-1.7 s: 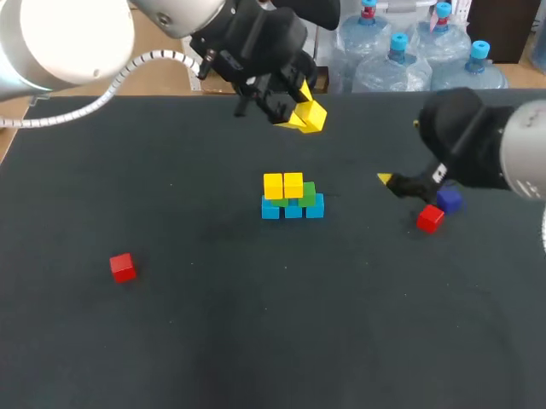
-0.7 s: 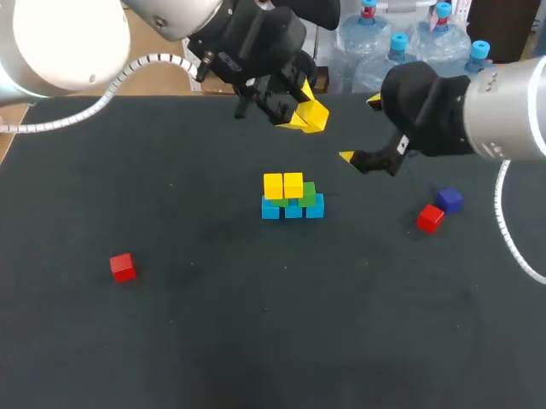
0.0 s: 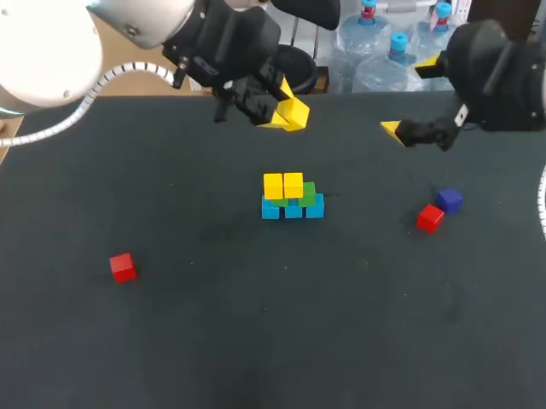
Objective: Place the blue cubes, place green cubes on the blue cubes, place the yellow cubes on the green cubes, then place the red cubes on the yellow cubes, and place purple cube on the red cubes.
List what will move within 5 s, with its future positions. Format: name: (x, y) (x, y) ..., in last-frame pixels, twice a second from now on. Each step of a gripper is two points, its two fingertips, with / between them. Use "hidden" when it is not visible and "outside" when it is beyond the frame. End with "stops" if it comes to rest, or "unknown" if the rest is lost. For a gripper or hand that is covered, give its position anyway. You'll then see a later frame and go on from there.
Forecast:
yellow cube: (293, 114) (296, 110) (300, 106) (304, 103) (299, 103) (293, 109) (287, 117) (284, 120) (292, 127) (306, 148) (320, 189)
robot's left gripper: (289, 103)/(284, 122) (290, 104)/(285, 122) (296, 98)/(290, 117) (300, 92)/(295, 110) (300, 90)/(294, 108) (288, 96)/(282, 114) (283, 108)/(277, 126) (281, 110)/(275, 127) (287, 115)/(280, 132) (310, 129)/(300, 145) (321, 175)/(308, 189)
robot's right gripper: (388, 125)/(419, 73) (387, 125)/(418, 73) (338, 121)/(358, 67) (311, 131)/(328, 78) (309, 131)/(327, 79) (330, 140)/(349, 91) (323, 131)/(342, 79) (387, 131)/(411, 83) (422, 173)/(454, 130) (407, 176)/(439, 132) (406, 176)/(439, 131)

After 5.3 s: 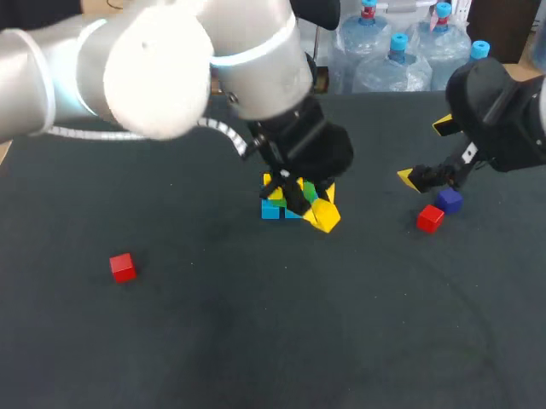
yellow cube: (325, 216) (344, 237) (352, 248) (350, 249) (344, 256) (342, 222) stops
robot's left gripper: (326, 203)/(313, 216) (346, 225)/(333, 238) (356, 237)/(343, 250) (354, 238)/(341, 250) (353, 234)/(334, 252) (356, 216)/(322, 252) (288, 175)/(266, 220) (213, 117)/(203, 171) (168, 127)/(169, 182) stops
robot's right gripper: (406, 176)/(439, 131) (406, 176)/(440, 131) (405, 176)/(440, 131) (405, 176)/(440, 131) (404, 176)/(440, 131) (404, 177)/(440, 131) (404, 177)/(440, 131) (404, 177)/(440, 131) (404, 177)/(440, 131) (375, 198)/(403, 148) (352, 205)/(378, 163)

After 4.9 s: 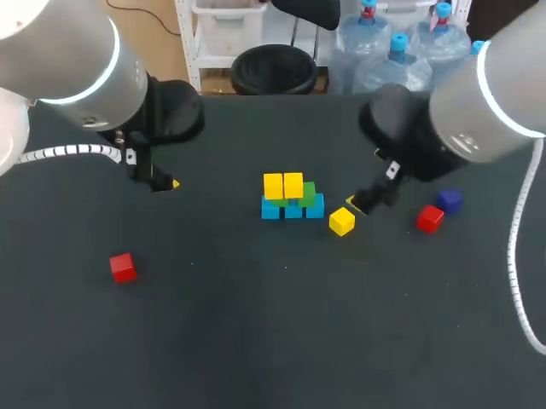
yellow cube: (342, 222) (342, 222) (342, 222) (342, 222) (342, 222) (342, 222) (343, 221) (346, 221) (352, 212) (348, 178) (349, 168)
robot's right gripper: (354, 203)/(381, 158) (348, 225)/(371, 187) (342, 239)/(363, 202) (341, 245)/(363, 212) (338, 246)/(359, 211) (331, 237)/(352, 206) (334, 229)/(348, 209) (340, 225)/(347, 214) (346, 216)/(351, 204) (343, 182)/(346, 168) (350, 166)/(349, 150)

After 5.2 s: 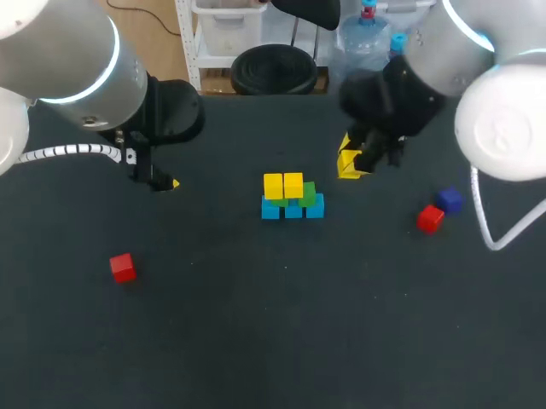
yellow cube: (350, 164) (340, 165) (330, 166) (322, 168) (322, 172) (321, 176) (321, 179) (319, 177) (317, 179) stops
robot's right gripper: (348, 171)/(346, 156) (341, 171)/(337, 156) (328, 168)/(324, 154) (321, 175)/(317, 161) (319, 179)/(315, 166) (316, 183)/(313, 170) (318, 185)/(316, 172) (316, 184)/(314, 171) (314, 184)/(312, 171) stops

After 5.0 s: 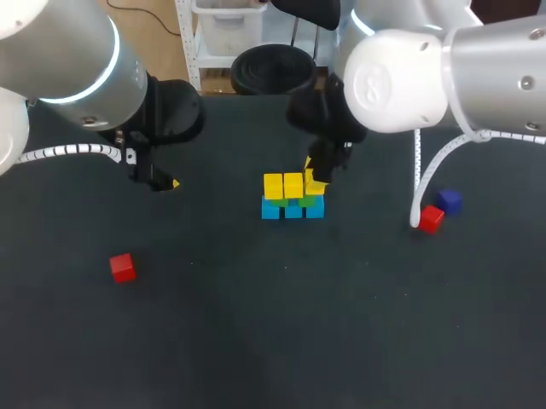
robot's right gripper: (312, 187)/(310, 175) (311, 188)/(309, 176) (311, 189)/(309, 177) (310, 189)/(308, 177) (310, 190)/(308, 178) (311, 199)/(307, 174) (321, 187)/(319, 155) (356, 142)/(365, 109) (383, 193)/(398, 156) (400, 197)/(423, 160) (406, 202)/(431, 163)

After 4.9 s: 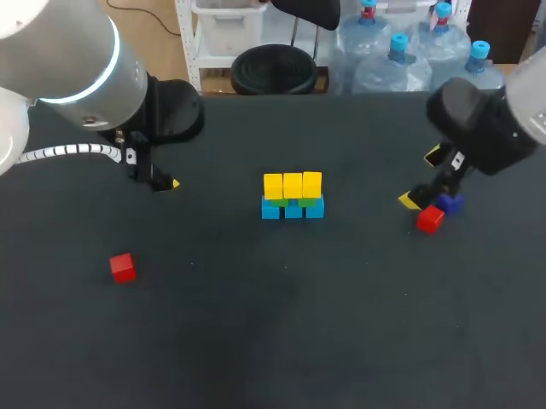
red cube: (430, 219) (430, 219) (430, 219) (430, 219) (428, 218) (425, 216) (423, 215) (403, 201) (391, 209) (414, 222) (418, 227)
robot's right gripper: (407, 201)/(431, 163) (404, 238)/(427, 201) (416, 234)/(441, 200) (419, 244)/(444, 211) (417, 240)/(440, 210) (424, 227)/(433, 215) (417, 218)/(425, 206) (401, 206)/(404, 191) (381, 214)/(383, 197) (413, 232)/(416, 213) (414, 234)/(418, 215)

